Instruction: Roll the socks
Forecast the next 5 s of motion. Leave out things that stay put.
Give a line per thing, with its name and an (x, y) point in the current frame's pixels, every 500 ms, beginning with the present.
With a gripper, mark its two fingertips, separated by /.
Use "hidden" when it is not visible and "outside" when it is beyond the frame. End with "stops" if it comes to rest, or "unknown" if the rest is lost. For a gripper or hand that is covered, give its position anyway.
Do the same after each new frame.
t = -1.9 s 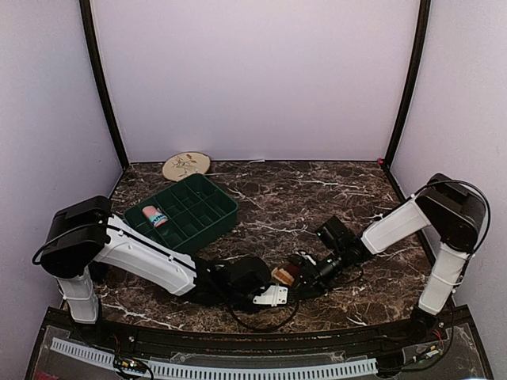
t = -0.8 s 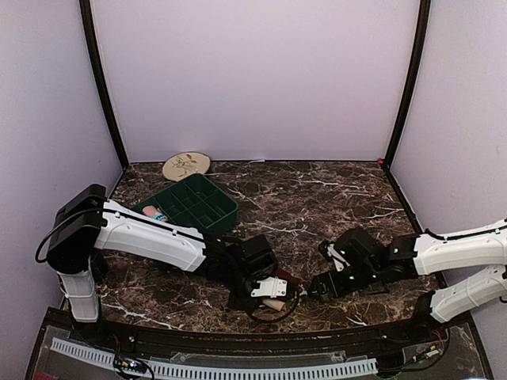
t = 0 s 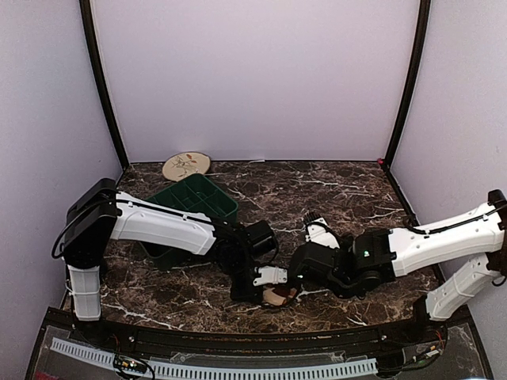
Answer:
robot's right gripper: (300, 256)/(336, 241) (302, 296)/(325, 279) (288, 324)/(306, 304) (279, 311)/(295, 290) (280, 306)/(295, 284) (279, 304)/(293, 283) (277, 307)/(294, 281) (280, 309)/(298, 282) (275, 314)/(292, 287) (272, 306)/(283, 289) (276, 303)/(276, 301)

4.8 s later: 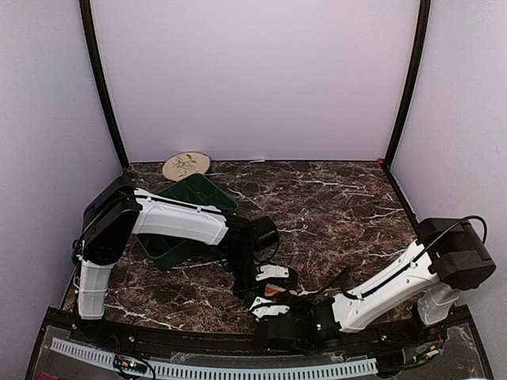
tan and maroon socks: (285, 294) (287, 294) (291, 291) (294, 288) (290, 290) (289, 293) (293, 296) (296, 297) (299, 298) (301, 300) (306, 302)
robot's left gripper: (261, 308)/(261, 310) (262, 304)/(262, 309) (262, 290)/(264, 299) (251, 277)/(255, 286) (242, 276)/(247, 285) (251, 273)/(258, 286) (268, 277)/(273, 294) (282, 287)/(282, 305) (284, 289)/(282, 308) (287, 286)/(285, 304) (292, 292)/(290, 304)
robot's right gripper: (274, 303)/(277, 298) (278, 304)/(279, 303) (281, 304)/(281, 303) (283, 302)/(284, 301) (288, 301)/(289, 301) (289, 304)/(290, 303) (294, 306)/(295, 306) (299, 306)/(300, 306) (299, 308)/(300, 308) (300, 311)/(301, 311) (305, 313)/(306, 313)

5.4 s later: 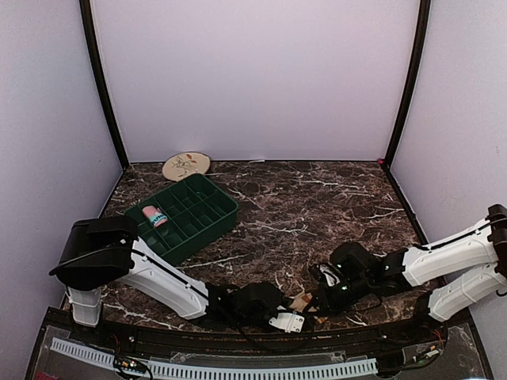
tan and maroon socks: (309, 304) (311, 303) (313, 301) (306, 298) (299, 296) (293, 294) hidden hidden (281, 301) (283, 299) (287, 296)
robot's left gripper: (293, 302)/(292, 306) (293, 306)/(292, 310) (292, 306)/(291, 310) (291, 304)/(290, 308) (287, 296)/(285, 303) (280, 301)/(279, 304) (273, 303)/(273, 306) (268, 304)/(268, 306) (261, 306)/(261, 309) (261, 306)/(261, 308) (264, 303)/(264, 305)
robot's right gripper: (306, 313)/(307, 313) (306, 308)/(316, 308) (321, 302)/(333, 302) (321, 304)/(327, 303) (304, 298)/(310, 297) (296, 295)/(305, 293) (293, 291)/(305, 288) (293, 284)/(309, 280) (303, 273)/(321, 269) (310, 289)/(327, 282) (309, 310)/(325, 298)

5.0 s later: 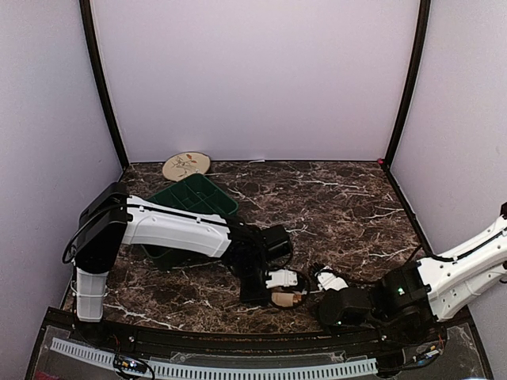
robot's left gripper: (264, 303)/(264, 305) (266, 304)/(266, 306) (269, 306)/(269, 308) (268, 304)/(268, 306) (269, 305)/(269, 307) (269, 305)/(269, 306) (269, 303)/(269, 305) (269, 301)/(269, 303) (269, 298)/(269, 300) (269, 296)/(269, 298) (268, 282)/(271, 292)
robot's right gripper: (309, 310)/(325, 298) (296, 320)/(310, 303) (288, 317)/(301, 299) (287, 321)/(301, 301) (283, 326)/(292, 306) (280, 320)/(286, 299) (280, 316)/(286, 294) (280, 312)/(285, 291) (285, 303)/(287, 293) (286, 298)/(286, 295) (286, 294)/(286, 292)

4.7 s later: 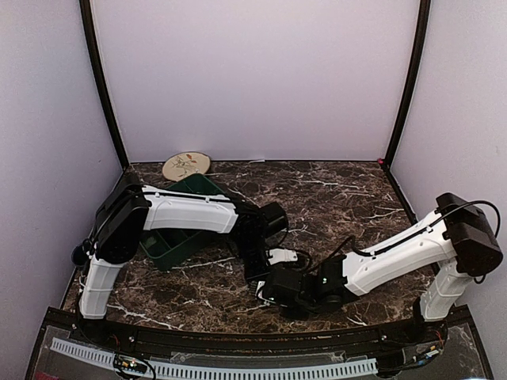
tan and maroon socks: hidden hidden hidden hidden (284, 283) (285, 282) (287, 282) (291, 282) (296, 282) (298, 282) (300, 283)
robot's left gripper: (268, 287)/(270, 297) (265, 278)/(269, 289) (256, 273)/(262, 283) (249, 271)/(255, 281) (241, 268)/(248, 277) (225, 267)/(233, 277) (237, 264)/(243, 278) (258, 266)/(262, 282) (271, 267)/(274, 289) (281, 269)/(280, 292) (286, 264)/(284, 285)
robot's right gripper: (286, 296)/(286, 294) (286, 292)/(286, 291) (286, 289)/(286, 288) (285, 289)/(286, 288) (285, 289)/(286, 288) (285, 287)/(285, 287) (284, 286)/(285, 286) (291, 286)/(291, 286) (293, 285)/(293, 285) stops

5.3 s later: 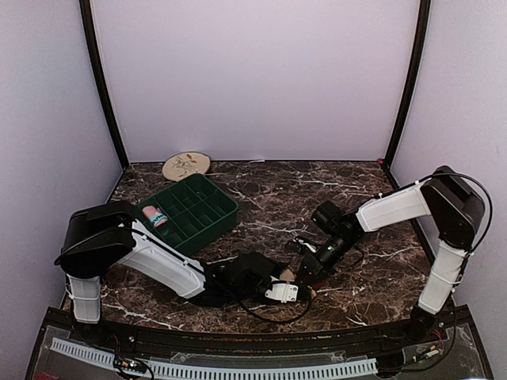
tan and maroon socks: (302, 284) (304, 285) (306, 287) hidden hidden (307, 293) (306, 296) (299, 293) (284, 278) (267, 264) (264, 262)
robot's left gripper: (287, 265)/(284, 287) (293, 267)/(288, 287) (294, 278)/(291, 289) (294, 284)/(293, 288) (295, 285)/(294, 288) (291, 289)/(290, 293) (286, 296)/(285, 300) (281, 294)/(281, 297) (262, 280)/(263, 283) (240, 268)/(241, 271) (242, 270)/(243, 273)
robot's right gripper: (296, 287)/(296, 287) (297, 288)/(297, 289) (299, 290)/(299, 290) (300, 290)/(301, 290) (299, 286)/(306, 286) (304, 278)/(312, 276) (314, 264)/(324, 262) (329, 246)/(341, 244) (324, 255)/(336, 252) (309, 281)/(320, 273) (288, 305)/(294, 292)

